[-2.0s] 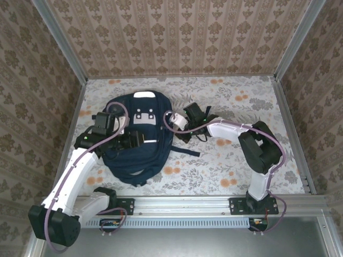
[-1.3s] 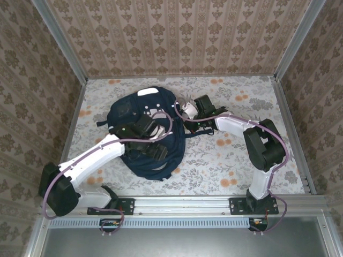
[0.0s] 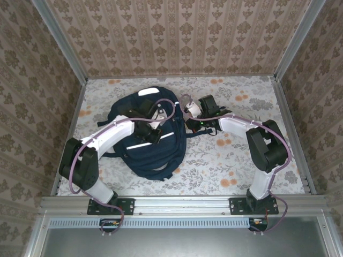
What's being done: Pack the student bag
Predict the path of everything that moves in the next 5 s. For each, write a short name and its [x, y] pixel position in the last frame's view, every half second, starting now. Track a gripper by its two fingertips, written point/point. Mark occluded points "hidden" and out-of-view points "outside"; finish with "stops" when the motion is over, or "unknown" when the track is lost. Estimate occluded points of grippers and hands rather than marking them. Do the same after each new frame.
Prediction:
navy blue backpack: [148, 132] [150, 132] [150, 133] [150, 133] [153, 131] [162, 126] [172, 121] stops
pink pencil case: hidden hidden [144, 163] [144, 162] [146, 159] [153, 150] [159, 141] hidden hidden hidden hidden
robot's left gripper: [157, 140]/[157, 140] [153, 131]/[153, 131] [150, 125]/[150, 125] [151, 124]/[151, 124] [156, 126]/[156, 126] [172, 119]/[172, 119] [183, 110]/[183, 110] [168, 106]/[175, 104] [150, 141]/[159, 139] [156, 156]/[166, 157] [135, 147]/[146, 145]
robot's right gripper: [187, 123]/[187, 123] [188, 124]/[188, 124] [187, 131]/[188, 131] [185, 139]/[185, 139] [182, 149]/[182, 148] [198, 134]/[199, 134] [200, 136]/[200, 136] [188, 146]/[189, 146] [162, 161]/[168, 156] [175, 138]/[179, 137] [179, 130]/[192, 125]

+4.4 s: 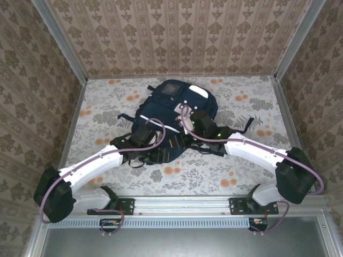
navy blue backpack: [174, 120] [174, 120] [173, 121] [171, 123] [168, 122] [166, 118] [164, 115] [164, 115] [167, 116] [176, 118] [182, 117]
robot's left gripper: [155, 156]/[166, 157] [141, 149]/[152, 148] [134, 149]/[144, 147] [135, 148]/[145, 146] [134, 151]/[145, 149] [140, 151]/[149, 151] [142, 142]/[151, 143] [144, 142]/[146, 142] [147, 145]/[147, 145] [158, 152]/[158, 152] [177, 148]/[177, 148]
robot's right gripper: [171, 142]/[175, 139] [183, 134]/[195, 130] [164, 132]/[172, 127] [162, 137]/[165, 135] [158, 123]/[158, 123] [157, 110]/[157, 110] [158, 105]/[158, 105] [158, 104]/[158, 104] [166, 110]/[166, 111] [184, 110]/[195, 112] [185, 139]/[193, 147]

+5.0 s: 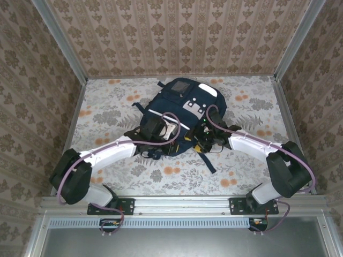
navy blue backpack: [182, 117] [182, 116] [183, 117] [190, 118] [197, 120] [203, 121] stops
robot's left gripper: [177, 148]/[177, 148] [179, 152]/[179, 152] [174, 151]/[174, 151] [170, 148]/[170, 148] [179, 150]/[179, 150] [191, 154]/[191, 154] [206, 158]/[206, 158] [200, 153]/[200, 153] [177, 143]/[177, 143] [160, 127]/[167, 128] [115, 102]/[135, 102]
robot's right gripper: [186, 139]/[193, 147] [187, 140]/[187, 140] [191, 139]/[191, 139] [208, 136]/[209, 136] [218, 133]/[225, 137] [210, 138]/[223, 151] [218, 150]/[220, 155] [223, 148]/[223, 148] [229, 146]/[229, 147] [222, 144]/[227, 148] [221, 114]/[239, 117]

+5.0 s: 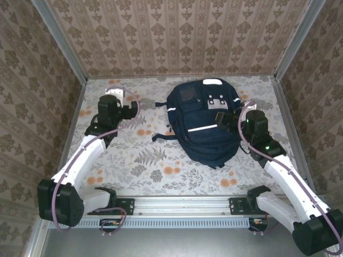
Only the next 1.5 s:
navy blue backpack: [205, 122] [203, 121] [200, 120] [198, 120]
robot's left gripper: [114, 102]/[135, 102] [100, 131]/[118, 128] [104, 122]/[122, 122] unknown
robot's right gripper: [221, 114]/[240, 116] [242, 122]/[261, 127] [230, 116]/[248, 116] unknown

